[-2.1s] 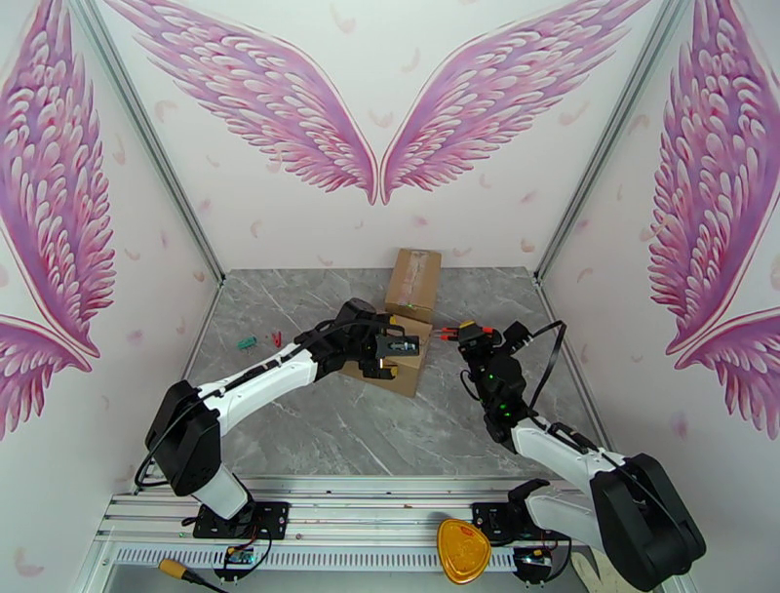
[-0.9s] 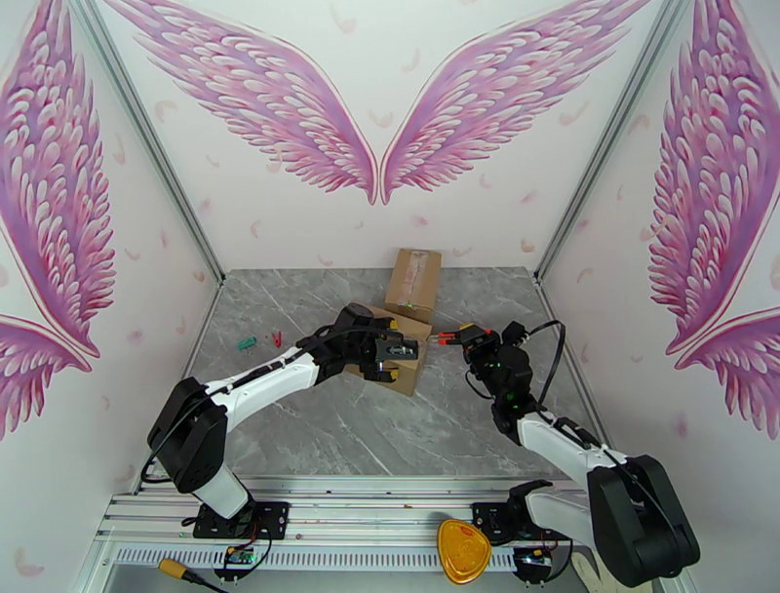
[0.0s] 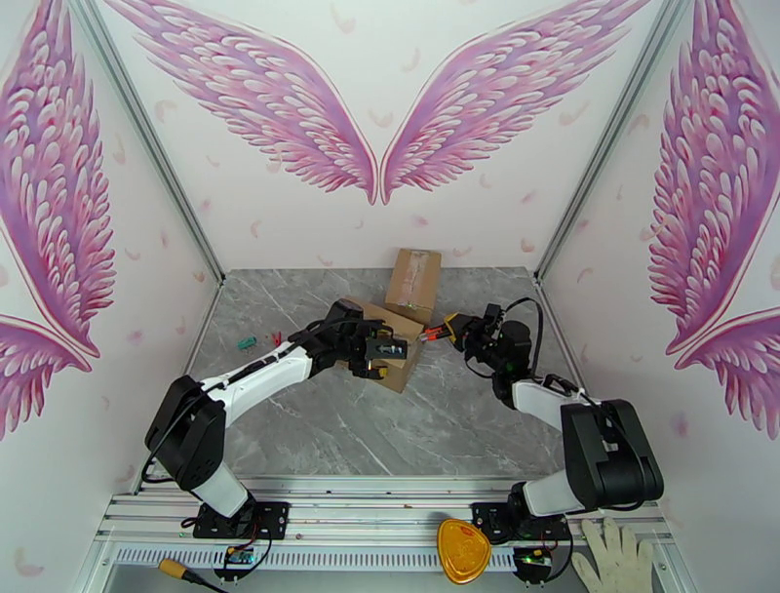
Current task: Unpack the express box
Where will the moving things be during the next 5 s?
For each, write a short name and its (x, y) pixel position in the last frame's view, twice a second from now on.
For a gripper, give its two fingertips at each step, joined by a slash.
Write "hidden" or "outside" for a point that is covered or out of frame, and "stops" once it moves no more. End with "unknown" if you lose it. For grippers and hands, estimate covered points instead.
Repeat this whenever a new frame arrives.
cardboard box with clear tape: (377, 344) (377, 343) (380, 343) (383, 344) (385, 343) (389, 341) (393, 339) (397, 338) (397, 336) (392, 339) (382, 347)
cardboard box with clear tape: (413, 290) (413, 290) (414, 290) (415, 289) (416, 289) (419, 288) (424, 287) stops
red and black utility knife: (446, 329) (445, 329) (447, 333) (450, 336) (451, 336) (452, 336) (450, 338) (446, 339) (444, 338) (440, 337) (432, 337)
right gripper: (450, 334)/(445, 323) (448, 334)/(444, 323) (451, 337)/(446, 326) (453, 339)/(448, 329) (453, 340)/(448, 330) (454, 340)/(450, 330) (452, 341)/(447, 331) (448, 342)/(443, 332) (446, 341)/(441, 331) (442, 340)/(436, 331) (433, 340)/(427, 331)

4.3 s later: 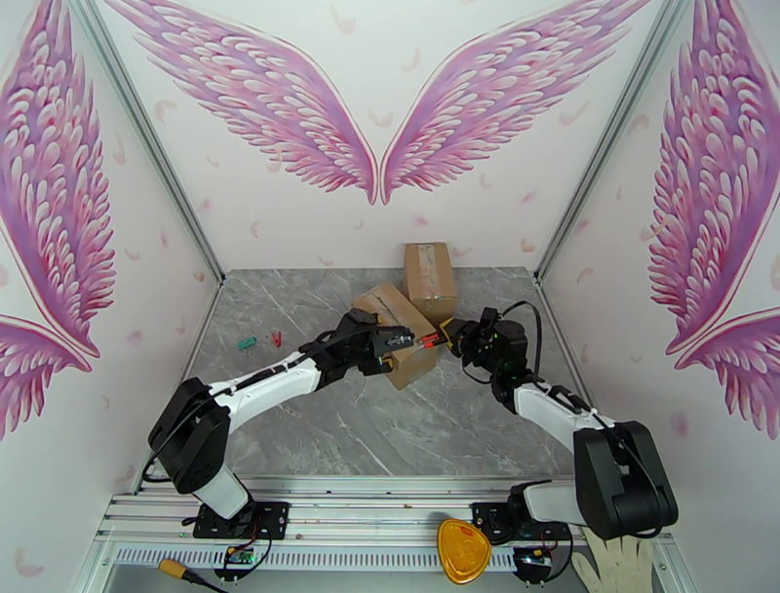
cardboard box with clear tape: (396, 336) (386, 344) (376, 352) (368, 356) (364, 350) (363, 351) (364, 351) (372, 348) (379, 345) (353, 332) (355, 333)
red and black utility knife: (444, 337) (435, 337) (427, 338) (420, 338) (419, 337) (417, 339) (418, 339) (427, 342) (435, 344) (438, 351) (438, 339)
left gripper: (392, 364)/(385, 321) (390, 369)/(384, 324) (387, 375)/(383, 326) (386, 379)/(383, 329) (385, 376)/(381, 326) (378, 387)/(385, 338) (379, 386)/(385, 337) (383, 382)/(386, 335) (388, 378)/(386, 333) (379, 360)/(372, 317) (384, 367)/(378, 325)
right gripper: (445, 340)/(440, 331) (437, 340)/(431, 331) (428, 340)/(422, 331) (422, 340)/(414, 331) (422, 339)/(414, 329) (419, 340)/(412, 331) (420, 340)/(413, 331) (430, 343)/(423, 333) (440, 345)/(433, 336) (441, 354)/(434, 344) (441, 342)/(435, 332)

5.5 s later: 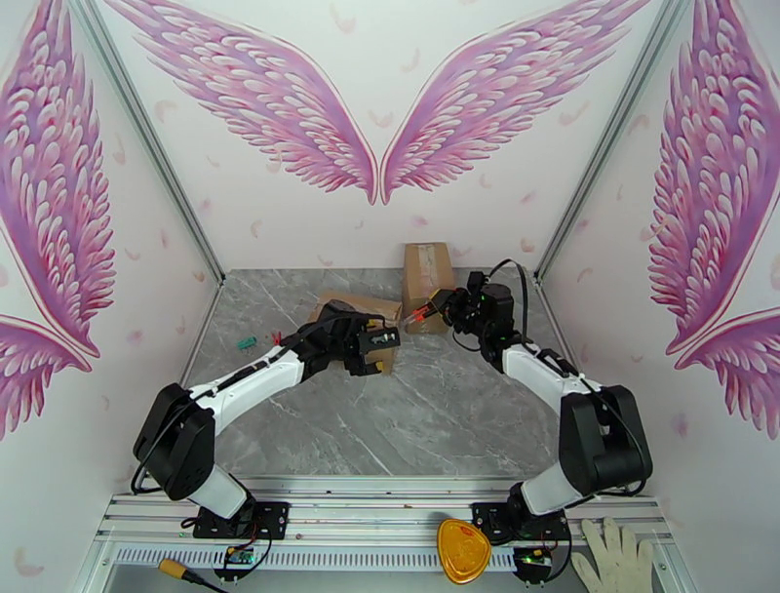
cardboard box with clear tape: (355, 332) (355, 331) (356, 331) (366, 326) (382, 321) (393, 323) (394, 323) (392, 323) (383, 326) (366, 337) (364, 339)
red and black utility knife: (433, 307) (424, 301) (424, 306) (425, 307) (427, 307) (438, 313) (450, 337) (438, 345) (433, 329) (425, 321) (431, 334)
left gripper: (383, 366)/(377, 322) (381, 351)/(370, 310) (383, 349)/(370, 309) (382, 347)/(369, 306) (381, 345)/(362, 302) (377, 322)/(356, 289) (374, 262)/(358, 255) (373, 276)/(371, 270) (364, 296)/(362, 288) (344, 318)/(340, 310) (342, 300)/(338, 292)
right gripper: (436, 310)/(430, 301) (427, 304)/(422, 295) (425, 309)/(419, 300) (428, 310)/(422, 301) (431, 309)/(425, 300) (442, 314)/(436, 306) (452, 338)/(446, 329) (439, 343)/(434, 336) (432, 327)/(428, 320) (424, 319)/(419, 312) (430, 334)/(425, 326)

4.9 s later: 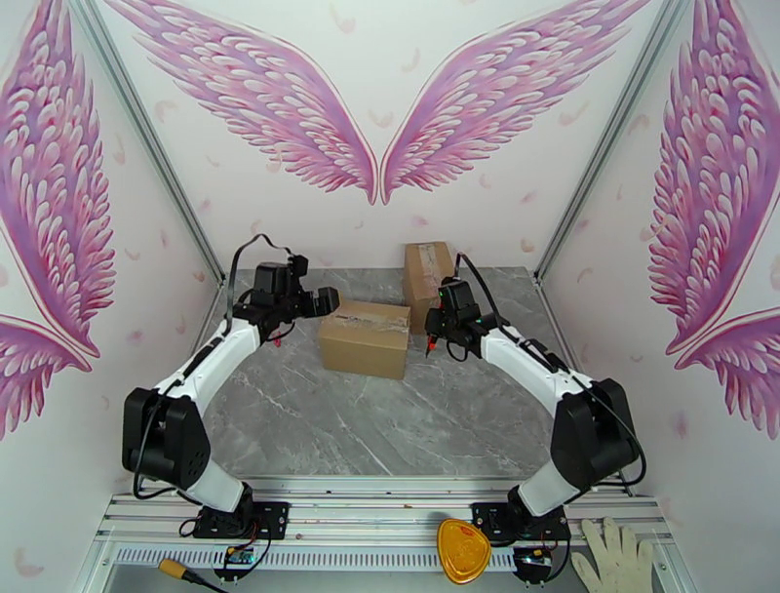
cardboard box with clear tape: (364, 339) (364, 339) (359, 336) (346, 334) (356, 341) (351, 348) (349, 349) stops
red and black utility knife: (435, 328) (416, 359) (401, 346) (385, 314) (372, 300) (375, 289) (418, 281) (430, 329) (411, 325) (416, 322) (420, 321)
left gripper: (339, 303)/(335, 294) (353, 291)/(351, 283) (352, 307)/(349, 299) (335, 336)/(333, 327) (359, 356)/(356, 347) (365, 362)/(361, 351) (345, 343)/(335, 327) (329, 314)/(328, 305) (324, 325)/(322, 316) (334, 333)/(317, 314) (347, 355)/(330, 319)
right gripper: (434, 327)/(429, 320) (415, 360)/(411, 351) (399, 347)/(396, 339) (383, 315)/(379, 307) (370, 302)/(366, 294) (372, 293)/(369, 286) (416, 283)/(412, 276) (429, 331)/(424, 323) (409, 325)/(405, 317) (416, 324)/(411, 316) (420, 324)/(415, 315)

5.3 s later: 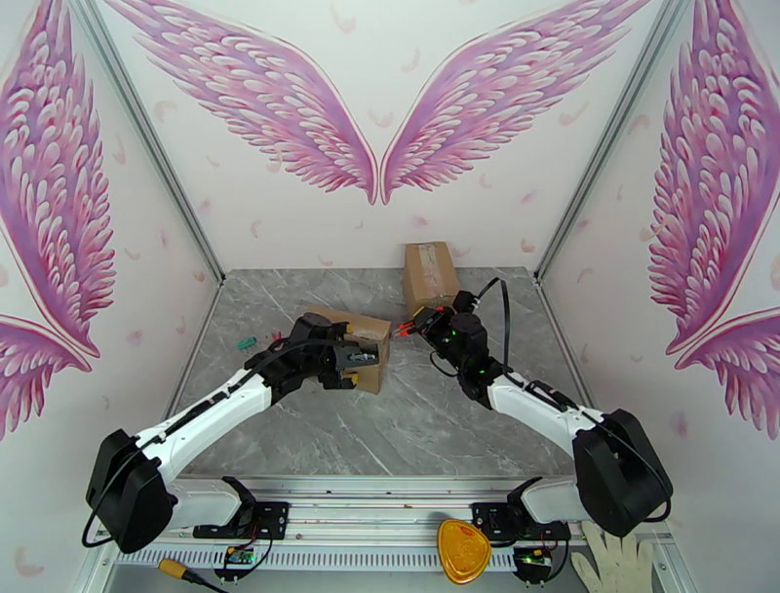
left gripper: (357, 379)/(353, 328) (364, 373)/(360, 325) (367, 371)/(363, 321) (367, 371)/(363, 322) (368, 371)/(362, 322) (368, 370)/(359, 323) stops

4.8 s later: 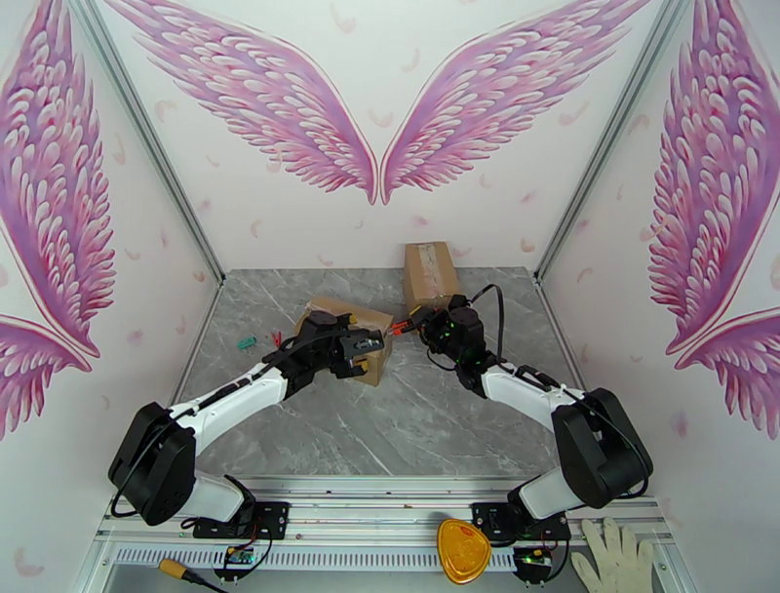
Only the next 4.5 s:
cardboard box with clear tape: (345, 340) (349, 338) (353, 336) (357, 334) (358, 334) (359, 333) (364, 331) stops
red and black utility knife: (413, 322) (414, 323) (415, 324) (416, 325) (416, 325) (413, 327) (407, 333) (401, 354) (436, 340) (451, 353)
left gripper: (368, 365)/(356, 320) (367, 364)/(355, 318) (366, 363)/(355, 317) (364, 362)/(355, 316) (367, 362)/(356, 316) (365, 362)/(354, 316) (362, 360)/(350, 315) (363, 348)/(350, 301) (363, 336)/(339, 294) (362, 312)/(339, 289)
right gripper: (416, 325)/(411, 315) (416, 325)/(411, 316) (417, 326)/(412, 317) (418, 327)/(412, 318) (418, 327)/(412, 318) (415, 329)/(409, 320) (411, 334)/(403, 325) (405, 356)/(396, 348) (439, 340)/(431, 331) (454, 356)/(447, 347)

